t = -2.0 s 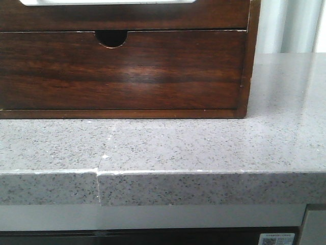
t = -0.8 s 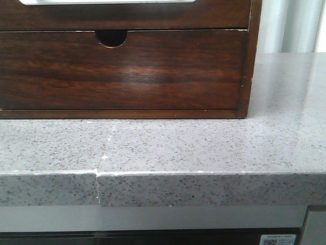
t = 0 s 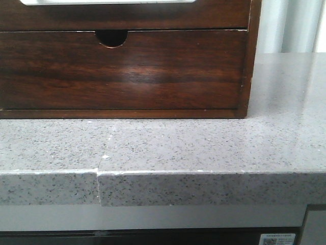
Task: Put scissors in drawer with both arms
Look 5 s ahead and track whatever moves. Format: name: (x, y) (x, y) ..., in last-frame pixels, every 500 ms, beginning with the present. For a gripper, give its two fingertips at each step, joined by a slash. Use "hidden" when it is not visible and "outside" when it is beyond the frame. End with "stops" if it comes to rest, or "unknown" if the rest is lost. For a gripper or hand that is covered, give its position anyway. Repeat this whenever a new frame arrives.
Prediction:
dark wooden drawer with white handle: (124, 15) (124, 15) (124, 15) (124, 15) (124, 15) (124, 15) (124, 15) (124, 15) (124, 15) (128, 16) (142, 22)
left gripper: outside outside outside outside outside outside (31, 14)/(28, 7) (48, 11)/(44, 5) (53, 5)/(50, 1) (51, 3)/(48, 0) outside

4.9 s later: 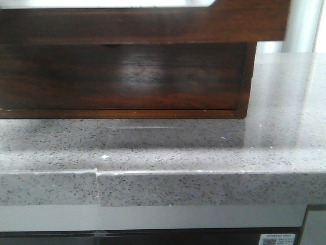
dark wooden drawer with white handle: (142, 22) (145, 24) (149, 26) stops

